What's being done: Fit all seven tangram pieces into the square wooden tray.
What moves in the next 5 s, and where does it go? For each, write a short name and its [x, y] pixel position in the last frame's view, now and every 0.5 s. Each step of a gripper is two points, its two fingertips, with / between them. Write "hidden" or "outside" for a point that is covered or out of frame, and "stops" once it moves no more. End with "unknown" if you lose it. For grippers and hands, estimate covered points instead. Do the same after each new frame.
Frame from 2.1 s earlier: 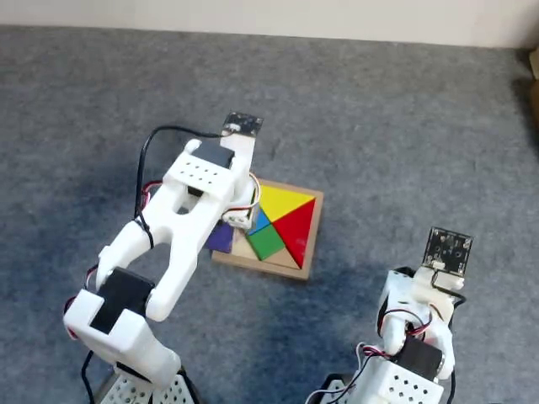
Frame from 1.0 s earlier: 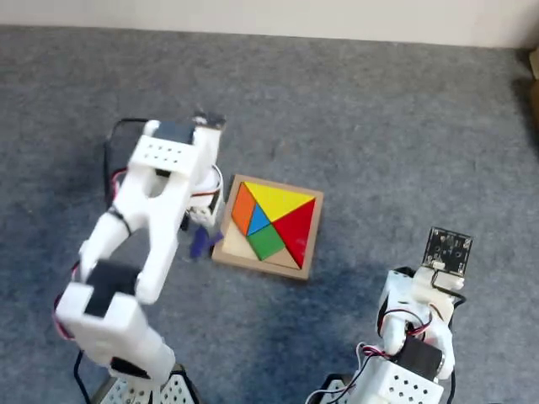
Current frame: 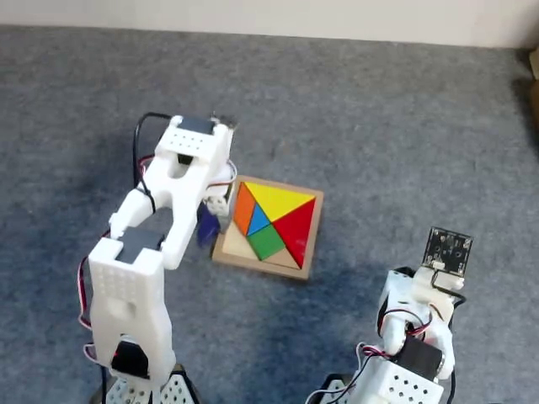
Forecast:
purple triangle tangram piece: [206, 226] [198, 219] [189, 213] [188, 211] [192, 213] [196, 215] [203, 213] [215, 215] [234, 229] [231, 237] [231, 237]
left gripper: [200, 221]/[223, 231] [186, 216]/[209, 225] [172, 210]/[196, 219] [171, 208]/[195, 217] [179, 209]/[203, 217] [187, 209]/[211, 218] [195, 206]/[219, 215] [207, 207]/[231, 217] [225, 221]/[250, 231] [220, 213]/[253, 225] [202, 214]/[217, 219]

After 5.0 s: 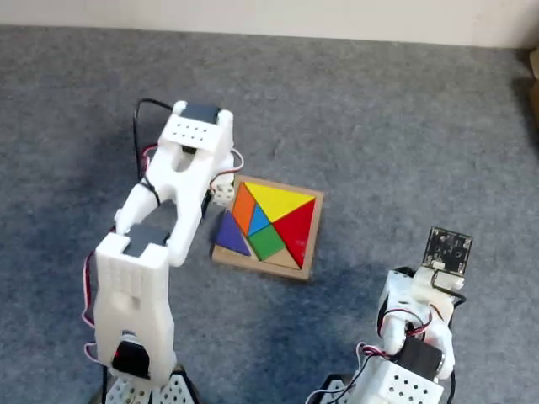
left gripper: [202, 214]/[217, 219] [214, 226]/[220, 231] [227, 237]/[232, 240] [218, 228]/[224, 231] [209, 217]/[215, 219] [201, 200]/[207, 202] [198, 191]/[204, 192] [195, 183]/[202, 183] [171, 181]/[178, 180] [148, 223]/[155, 223] [135, 259]/[142, 259]
right gripper: [416, 274]/[423, 277] [416, 274]/[423, 277] [416, 274]/[423, 277] [416, 274]/[423, 277] [416, 274]/[423, 277] [416, 274]/[423, 277] [416, 274]/[423, 277] [416, 274]/[423, 277] [416, 274]/[423, 277] [408, 276]/[415, 278] [401, 283]/[408, 285]

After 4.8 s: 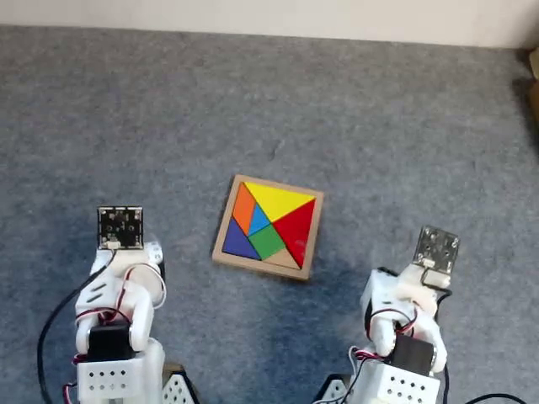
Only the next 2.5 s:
left gripper: [134, 248]/[141, 248] [137, 274]/[144, 275] stops
right gripper: [403, 277]/[410, 279] [398, 292]/[404, 294] [415, 298]/[422, 300] stops

